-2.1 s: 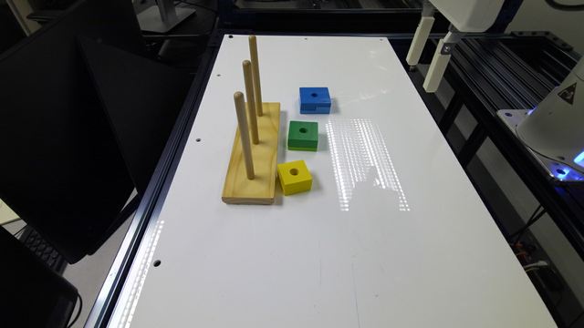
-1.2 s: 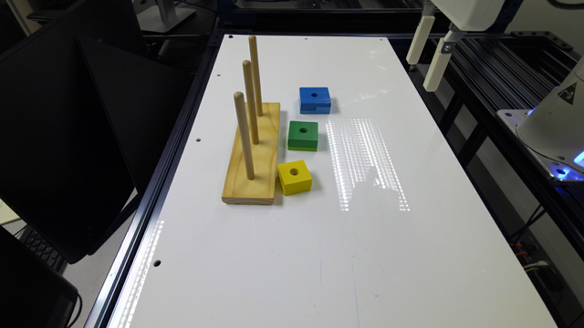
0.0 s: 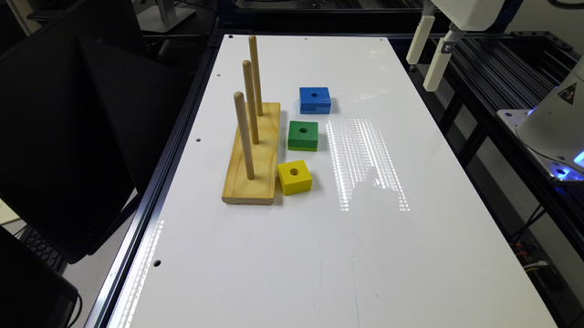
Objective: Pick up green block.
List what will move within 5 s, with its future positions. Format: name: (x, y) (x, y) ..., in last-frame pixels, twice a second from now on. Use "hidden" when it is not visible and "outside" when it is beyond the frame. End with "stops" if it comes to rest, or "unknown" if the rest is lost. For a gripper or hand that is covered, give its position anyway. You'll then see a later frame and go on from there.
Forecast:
gripper: (421, 72) (420, 71) (419, 70) (418, 70) (414, 66) (404, 65) (390, 67) (378, 70) (374, 68) (350, 70) (330, 71)

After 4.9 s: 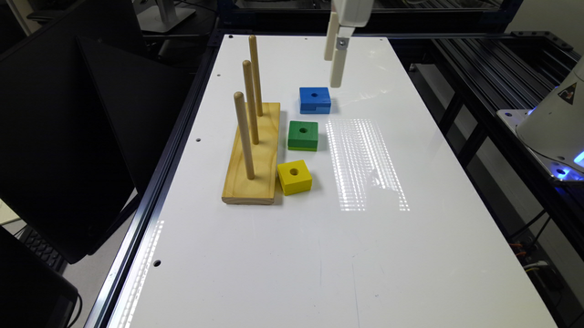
gripper: (334, 70) (326, 72) (325, 72) (324, 76) (318, 86) (317, 90) (316, 98) (314, 102) (314, 108) (313, 115) (311, 125)

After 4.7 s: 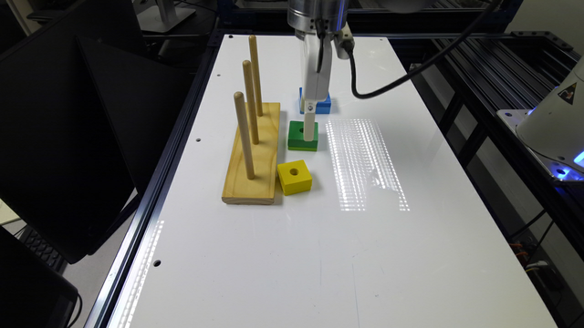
green block: (303, 136) (303, 136) (303, 136) (303, 136) (303, 136) (303, 136) (303, 137) (302, 135) (301, 130) (301, 121) (303, 102)
gripper: (312, 120) (311, 126) (307, 133) (300, 133) (299, 137) (299, 137) (299, 137) (298, 136) (296, 129) (295, 124) (296, 105)

